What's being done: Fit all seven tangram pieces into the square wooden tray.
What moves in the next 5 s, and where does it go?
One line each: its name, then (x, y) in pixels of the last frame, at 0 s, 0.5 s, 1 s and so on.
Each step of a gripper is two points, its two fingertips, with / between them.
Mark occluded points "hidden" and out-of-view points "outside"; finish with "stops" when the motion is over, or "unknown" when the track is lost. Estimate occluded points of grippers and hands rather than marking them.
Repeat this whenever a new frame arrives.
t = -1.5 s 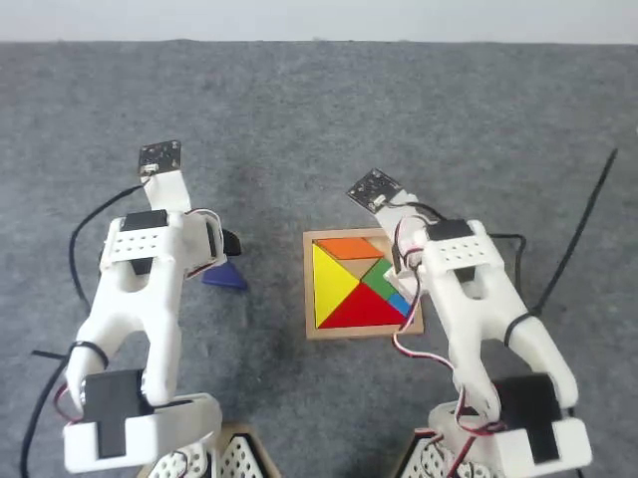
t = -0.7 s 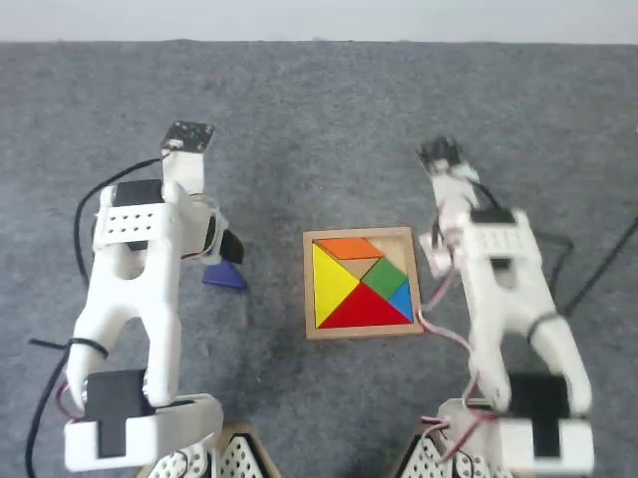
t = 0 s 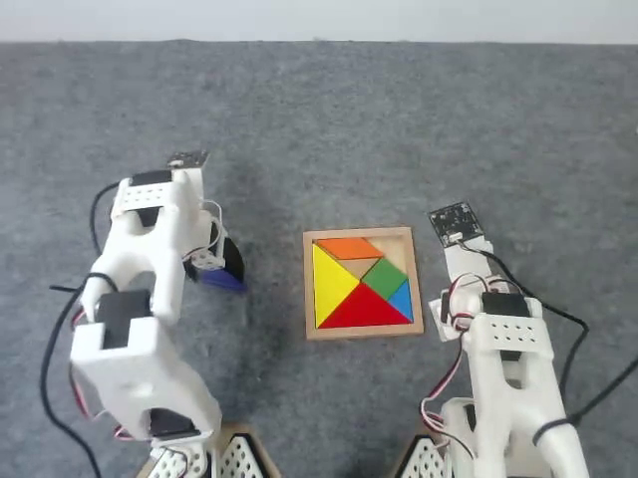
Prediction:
purple triangle tangram piece: (225, 276) (227, 277) (228, 277) (229, 278) (231, 280) (235, 286) (238, 292) (241, 293) (244, 294) (247, 296) (270, 256)
left gripper: (241, 281)/(202, 272) (243, 280)/(204, 272) (244, 279)/(205, 273) (245, 279)/(206, 273) (248, 281)/(208, 273) (251, 280)/(218, 273) (255, 282)/(221, 274) (257, 288)/(224, 278) (259, 294)/(227, 282) (260, 301)/(229, 287) (283, 258)/(257, 246)
right gripper: (446, 310)/(467, 304) (446, 310)/(467, 304) (446, 310)/(467, 304) (446, 310)/(467, 304) (446, 310)/(467, 304) (446, 310)/(467, 304) (446, 311)/(467, 305) (449, 310)/(470, 304) (452, 309)/(474, 304) (456, 308)/(477, 304) (462, 309)/(484, 306)

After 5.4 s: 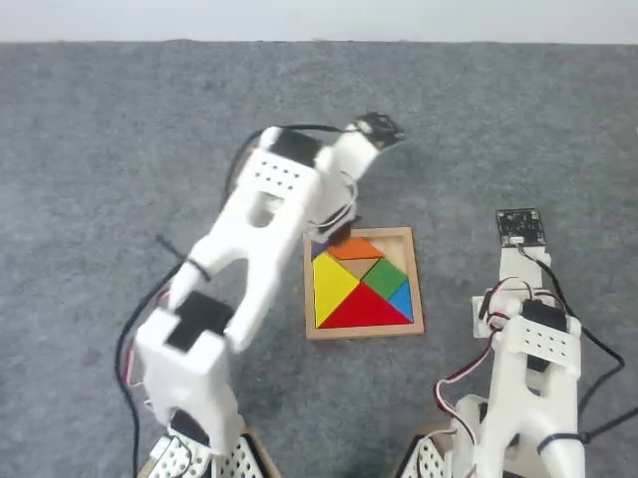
purple triangle tangram piece: (330, 237) (357, 240) (355, 236) (353, 233) (355, 232) (369, 239) (384, 247) (390, 250) stops
left gripper: (338, 244)/(319, 225) (372, 246)/(349, 228) (367, 245)/(349, 225) (363, 243)/(348, 222) (360, 242)/(350, 220) (367, 245)/(359, 222) (373, 248)/(367, 224) (368, 201)/(355, 183) (315, 199)/(291, 188) (247, 244)/(220, 241) (221, 263)/(197, 265)
right gripper: (485, 313)/(507, 313) (486, 313)/(508, 313) (495, 313)/(517, 314) (504, 313)/(526, 316) (511, 314)/(533, 318) (511, 314)/(533, 318) (511, 314)/(532, 318) (510, 310)/(532, 314) (477, 317)/(498, 315) (457, 318)/(479, 315) (434, 320)/(456, 315)

